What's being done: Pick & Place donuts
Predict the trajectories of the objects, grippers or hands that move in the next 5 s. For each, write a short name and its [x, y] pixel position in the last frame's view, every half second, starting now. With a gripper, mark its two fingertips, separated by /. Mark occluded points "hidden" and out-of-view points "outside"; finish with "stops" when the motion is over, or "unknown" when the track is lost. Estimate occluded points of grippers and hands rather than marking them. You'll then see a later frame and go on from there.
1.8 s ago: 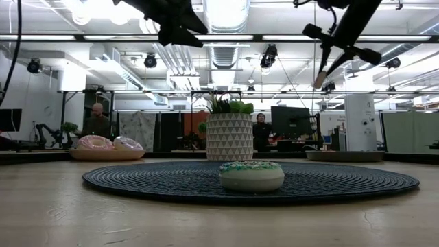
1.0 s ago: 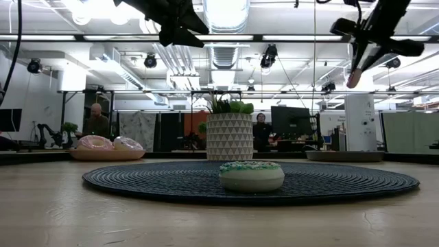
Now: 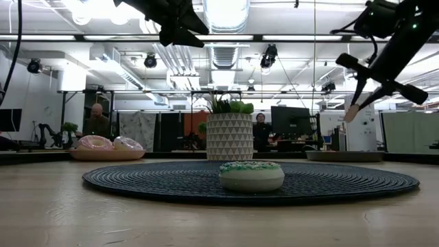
pale glazed donut: [351, 113] [349, 125] [347, 126] [340, 117] [348, 128] [338, 139] [338, 142] [336, 147] [336, 150] stops
robot's right gripper: [351, 108]/[355, 111] [347, 119]/[350, 121] [349, 123]/[352, 126] [342, 113]/[344, 116] [349, 124]/[351, 126] [340, 135]/[342, 137] [341, 139]/[343, 141] [339, 144]/[342, 146] [339, 147]/[341, 150] stops

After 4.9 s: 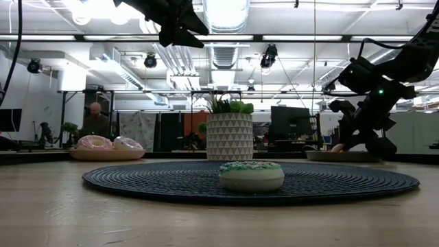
robot's right gripper: [341, 148]/[344, 151] [339, 146]/[345, 153] [336, 145]/[342, 153] [337, 145]/[342, 153] [337, 146]/[341, 152] [340, 150]/[344, 156] [339, 151]/[344, 157] [343, 150]/[348, 156] [340, 145]/[343, 151] [346, 145]/[351, 150] [328, 112]/[333, 118]

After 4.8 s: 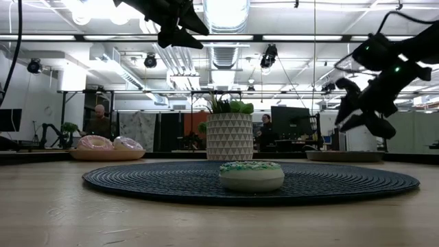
robot's left gripper: [202, 45]/[208, 34] [202, 45]/[208, 34] [201, 47]/[206, 37] [203, 44]/[206, 31] [202, 46]/[207, 30] [196, 33]/[197, 26] [179, 7]/[179, 7] [166, 13]/[166, 13] stops
robot's right gripper: [337, 128]/[341, 134] [321, 90]/[324, 97] [318, 58]/[319, 67] [322, 20]/[320, 30] outside outside outside outside outside outside outside/[252, 19]

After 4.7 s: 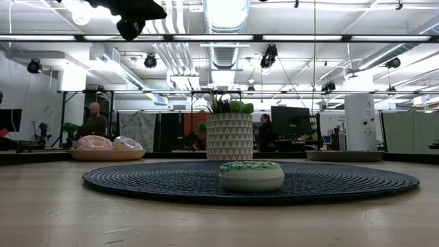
green frosted donut with sprinkles: [252, 176] [252, 176] [252, 176] [252, 176] [252, 176] [252, 176] [253, 177] [257, 177] [257, 177] [261, 154] [254, 101]
robot's left gripper: [165, 12]/[165, 12] [164, 14]/[164, 14] [163, 16]/[163, 16] [160, 27]/[160, 27] stops
robot's right gripper: outside outside/[250, 45] [264, 65]/[237, 89] [273, 129]/[245, 138] [269, 155]/[241, 156] [270, 169]/[241, 165] [267, 174]/[240, 169] [272, 181]/[247, 175] [271, 181]/[248, 175] [271, 157]/[250, 156] [264, 84]/[254, 95]

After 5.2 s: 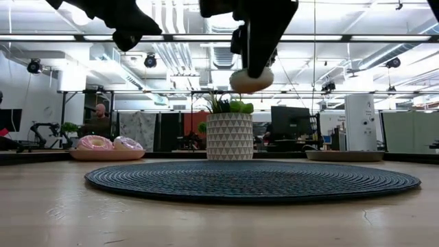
green frosted donut with sprinkles: [252, 80] [281, 78] [304, 102] [327, 126] [335, 134] [340, 138] [346, 141] [349, 146] [348, 151] [349, 153] [350, 155]
robot's left gripper: [160, 28]/[160, 28] [165, 17]/[165, 17] [166, 16]/[166, 15] [167, 20]/[167, 20] [167, 23]/[167, 23] stops
robot's right gripper: [255, 77]/[249, 87] [279, 76]/[279, 82] [302, 102]/[307, 104] [321, 130]/[329, 130] [332, 140]/[340, 139] [336, 144]/[345, 142] [339, 144]/[351, 142] [346, 151]/[360, 150] [340, 152]/[354, 151] [346, 158]/[361, 156] [341, 159]/[356, 158]

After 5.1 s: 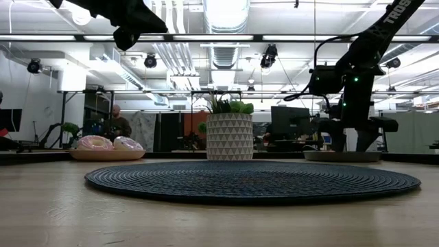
robot's left gripper: [166, 26]/[166, 26] [166, 26]/[166, 26] [166, 26]/[166, 26] [166, 26]/[166, 26] [166, 26]/[166, 26] [166, 27]/[166, 27] [164, 14]/[164, 14] [155, 21]/[155, 21] [143, 26]/[143, 25] [138, 39]/[138, 39] [129, 45]/[129, 45]
robot's right gripper: [340, 159]/[356, 158] [327, 144]/[348, 147] [316, 96]/[329, 102] [314, 66]/[318, 70] [307, 46]/[307, 46] [301, 34]/[301, 34] [305, 19]/[305, 19] [314, 20]/[314, 20] [334, 40]/[334, 40] [334, 55]/[334, 55] [333, 65]/[333, 65]

